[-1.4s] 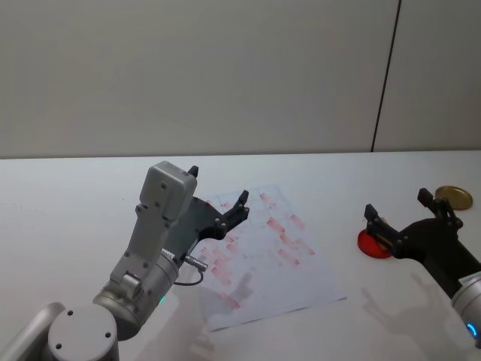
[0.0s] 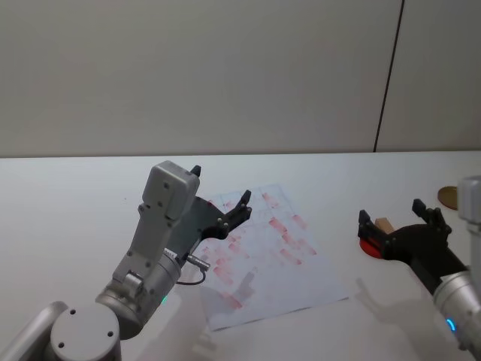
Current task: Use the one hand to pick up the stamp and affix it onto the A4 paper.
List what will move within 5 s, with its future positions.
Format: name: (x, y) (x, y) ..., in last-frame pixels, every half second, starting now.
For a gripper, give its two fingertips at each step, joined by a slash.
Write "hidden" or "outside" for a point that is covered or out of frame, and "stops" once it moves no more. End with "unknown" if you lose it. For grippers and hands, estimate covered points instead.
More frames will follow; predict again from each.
wooden stamp block: (387, 235) (387, 235) (387, 235) (385, 235) (384, 235) (384, 235) (384, 235) (383, 235) (374, 194) (356, 166) (324, 197)
robot's right gripper: (360, 217)/(410, 206) (363, 222)/(412, 215) (366, 225)/(414, 217) (366, 228)/(411, 220) (376, 230)/(403, 225) (383, 233)/(394, 231) (379, 240)/(389, 238) (373, 239)/(383, 237) (366, 201)/(376, 198) (347, 174)/(358, 170) (317, 204)/(327, 200)

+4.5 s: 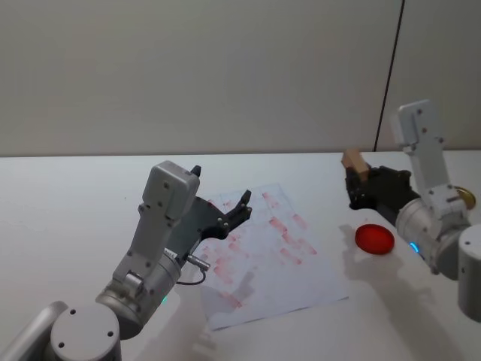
wooden stamp block: (356, 166) (324, 197) (306, 229) (295, 249) (298, 251) (303, 237) (318, 199) (360, 173) (399, 193) (390, 207) (381, 220)
robot's right gripper: (347, 174)/(358, 170) (317, 204)/(327, 200) (293, 246)/(302, 241) (291, 261)/(300, 257) (292, 267)/(301, 262) (296, 254)/(305, 250) (307, 205)/(317, 200) (353, 179)/(365, 175) (396, 206)/(408, 204) (388, 222)/(398, 221) (373, 226)/(385, 224)

